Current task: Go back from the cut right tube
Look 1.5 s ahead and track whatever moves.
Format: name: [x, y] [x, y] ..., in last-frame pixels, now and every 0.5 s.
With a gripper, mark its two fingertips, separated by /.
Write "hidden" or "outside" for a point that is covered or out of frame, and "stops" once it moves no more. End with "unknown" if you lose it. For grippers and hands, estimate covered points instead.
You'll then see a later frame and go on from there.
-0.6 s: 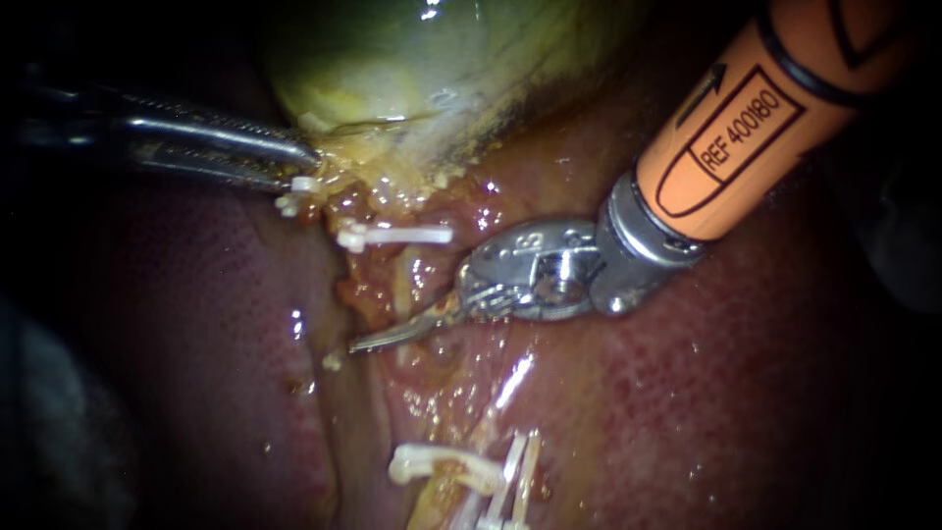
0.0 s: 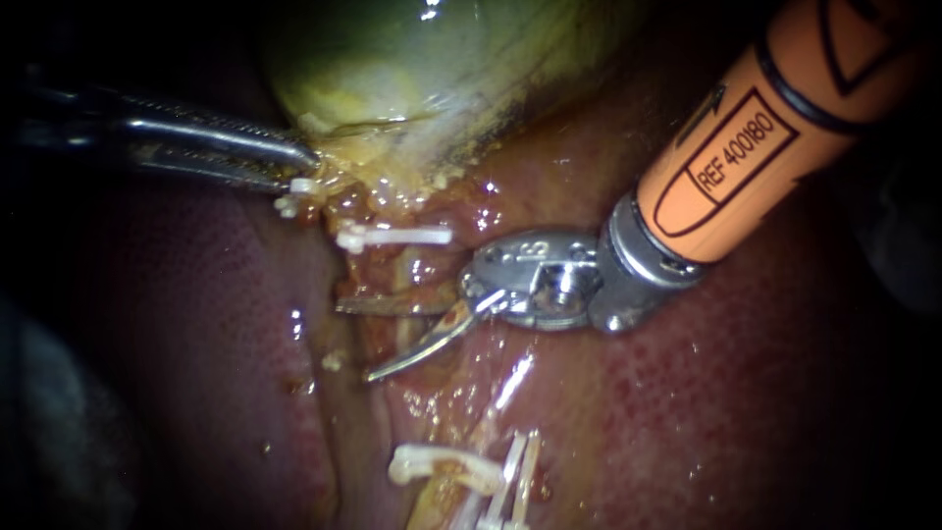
left gripper: [330, 158]/[315, 185] [330, 157]/[315, 185] [338, 160]/[323, 189] [350, 165]/[336, 194]
right gripper: [337, 308]/[367, 380] [476, 287]/[488, 375] [572, 273]/[574, 370] [592, 269]/[593, 365]

